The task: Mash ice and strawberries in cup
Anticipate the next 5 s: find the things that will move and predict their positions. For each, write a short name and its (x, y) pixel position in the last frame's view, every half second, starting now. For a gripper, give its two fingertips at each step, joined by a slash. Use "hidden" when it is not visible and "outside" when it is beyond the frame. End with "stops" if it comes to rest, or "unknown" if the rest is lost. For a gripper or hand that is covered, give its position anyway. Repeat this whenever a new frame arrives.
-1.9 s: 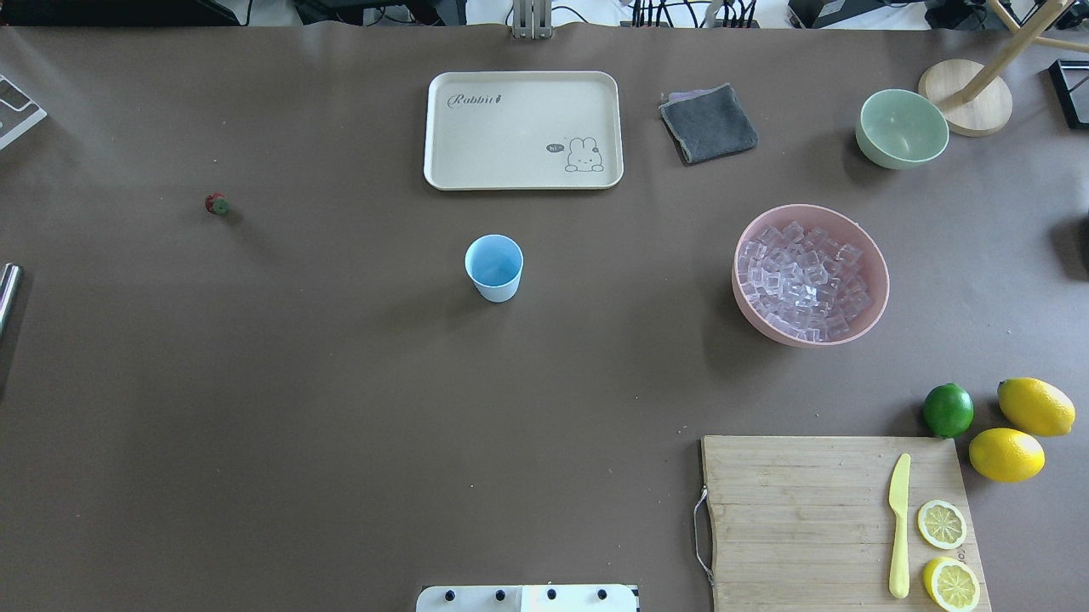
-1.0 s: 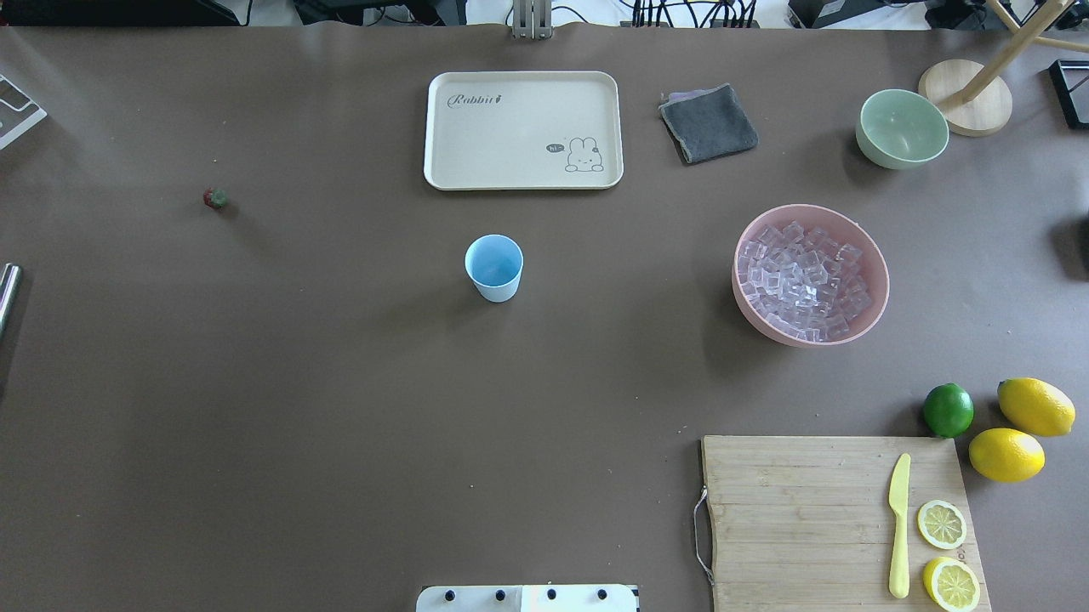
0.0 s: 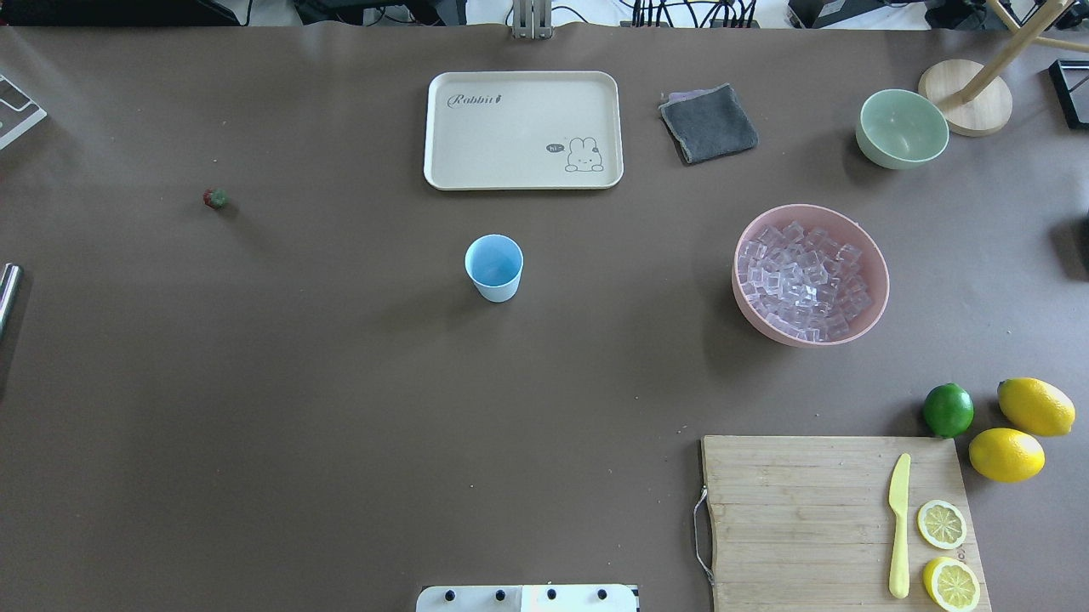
clear ice cube: (783, 265) (783, 265) (783, 265) (783, 265) (783, 265) (783, 265) (787, 261) (763, 253) (677, 238) (591, 224) (492, 235)
robot's right gripper: outside outside (973, 248)/(1029, 223) (841, 270)/(897, 246) (798, 267)/(851, 248) (784, 266)/(824, 252) (792, 261)/(823, 250) (793, 255)/(824, 245) (737, 224)/(770, 218) (585, 216)/(620, 218) (475, 228)/(510, 234)

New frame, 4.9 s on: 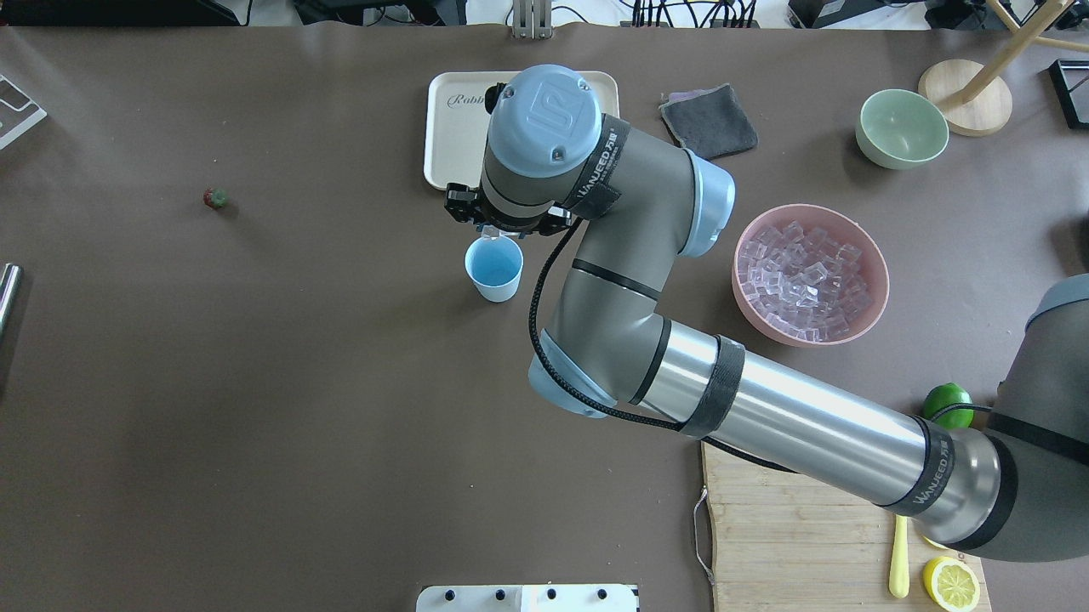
clear ice cube: (495, 229) (486, 247) (490, 257) (491, 265) (491, 273) stops
robot's right gripper: (487, 223)/(522, 229) (474, 235)/(509, 240) (467, 236)/(523, 244) (534, 241)/(592, 241) (736, 260)/(792, 250) (805, 283)/(862, 272) (786, 267)/(837, 257) (796, 266)/(842, 257) (804, 270)/(843, 262) (801, 278)/(840, 269) (800, 281)/(824, 275)

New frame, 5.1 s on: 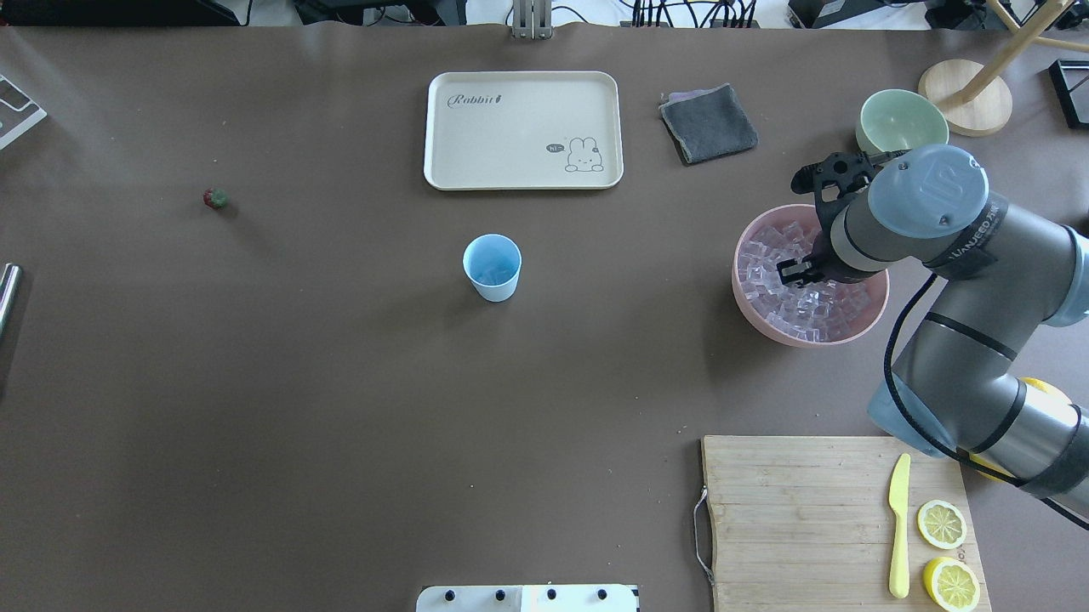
clear ice cube: (784, 277) (740, 257) (695, 236) (651, 215) (514, 226) (497, 267) (492, 279) stops
robot's left gripper: outside outside outside outside outside outside outside outside outside/(62, 199) (105, 195)/(167, 202) (154, 195)/(212, 205)
robot's right gripper: (800, 280)/(821, 275) (803, 262)/(819, 258) (787, 242)/(804, 239) (641, 216)/(659, 217) (499, 223)/(518, 226) (491, 230)/(512, 233) (501, 230)/(530, 234) (671, 204)/(737, 201) (917, 166)/(979, 153) outside outside

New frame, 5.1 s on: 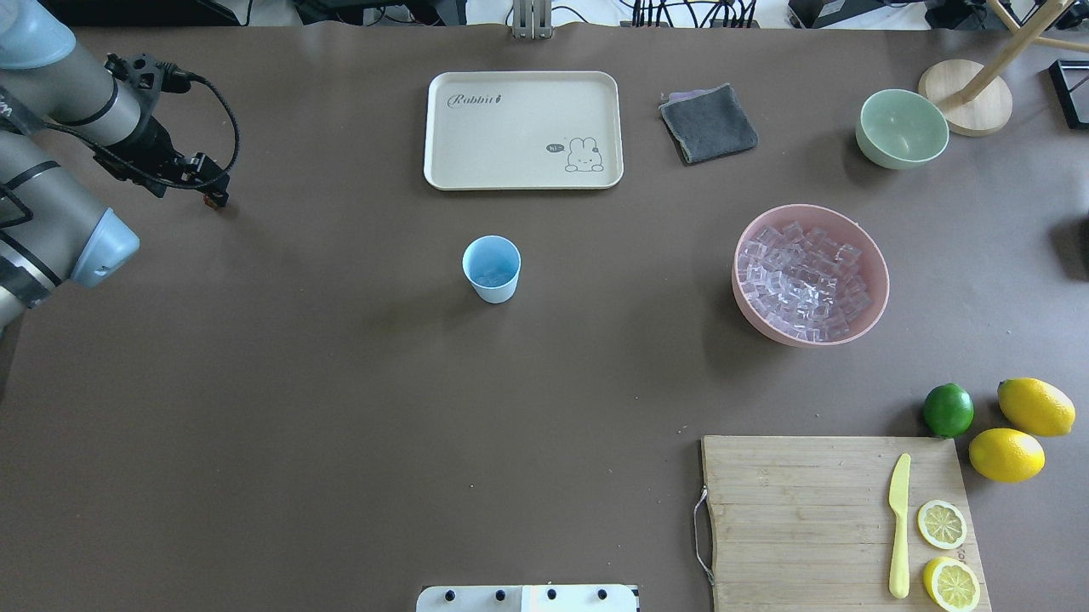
red strawberry: (216, 199) (216, 199) (216, 199) (219, 198) (224, 196) (273, 185) (344, 186) (419, 192) (462, 220) (486, 258) (489, 275)
robot's left gripper: (163, 193)/(220, 203) (172, 185)/(230, 196) (174, 187)/(228, 197) (182, 196)/(227, 205) (207, 201)/(227, 205) (253, 186)/(274, 187) (370, 199)/(393, 195) (417, 203)/(440, 195) (458, 227)/(481, 218) (479, 269)/(502, 260) (452, 282)/(500, 264)

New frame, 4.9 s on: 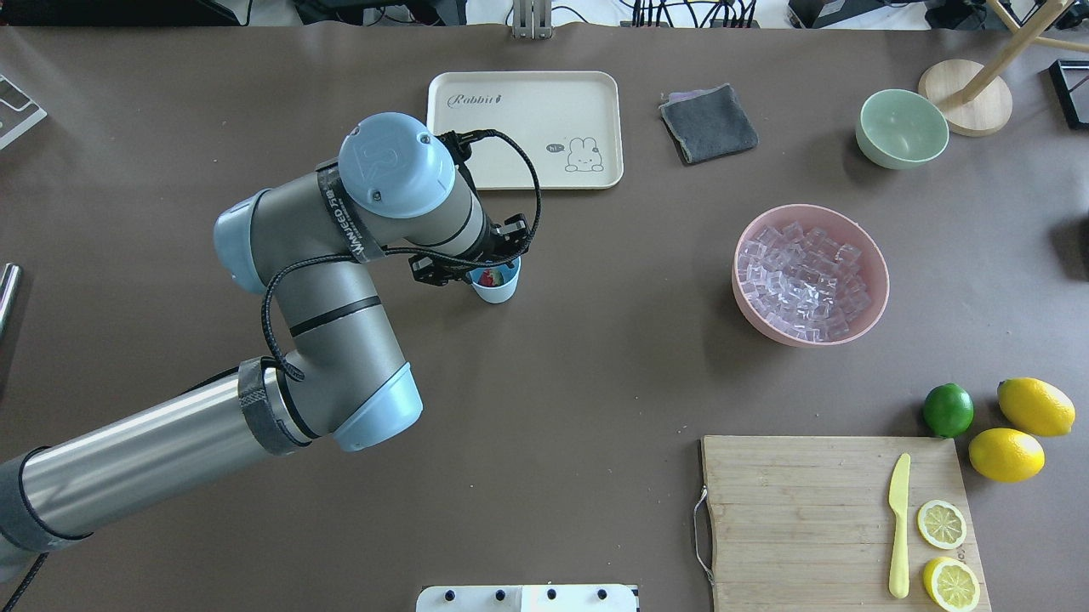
steel muddler with black tip: (2, 320) (2, 320) (2, 320) (2, 320) (2, 320) (2, 320) (1, 320) (7, 308) (51, 265) (175, 196) (299, 127)
robot's left gripper: (470, 278)/(504, 265) (349, 277)/(413, 258) (124, 244)/(192, 240) (2, 266)/(67, 266) outside/(40, 288) outside/(18, 307) outside outside/(1, 314) (23, 224)/(41, 225) (39, 43)/(62, 43) (238, 36)/(261, 35)

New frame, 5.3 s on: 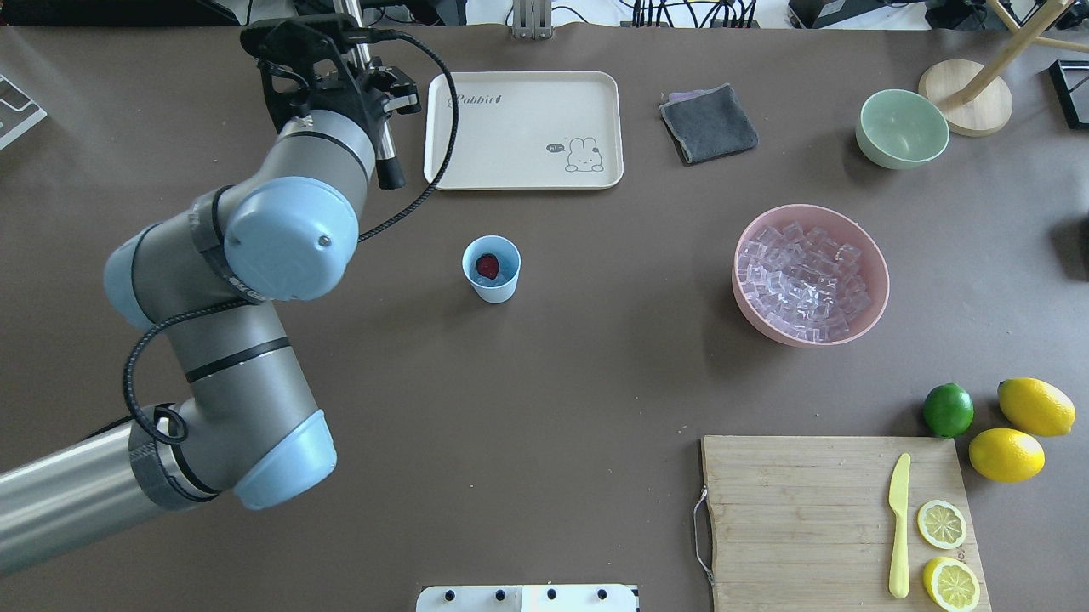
steel muddler with black tip: (368, 88) (435, 119) (463, 164) (473, 194) (479, 194) (478, 188) (475, 192) (467, 176) (384, 170) (243, 220) (98, 273)
robot's left gripper: (351, 67)/(376, 65) (424, 102)/(448, 101) (452, 150)/(474, 149) (459, 183)/(481, 181) (468, 181)/(490, 178) (461, 159)/(483, 157) (458, 197)/(479, 195) (457, 154)/(479, 151) (368, 149)/(390, 146) (216, 227)/(236, 224) (43, 269)/(63, 271)

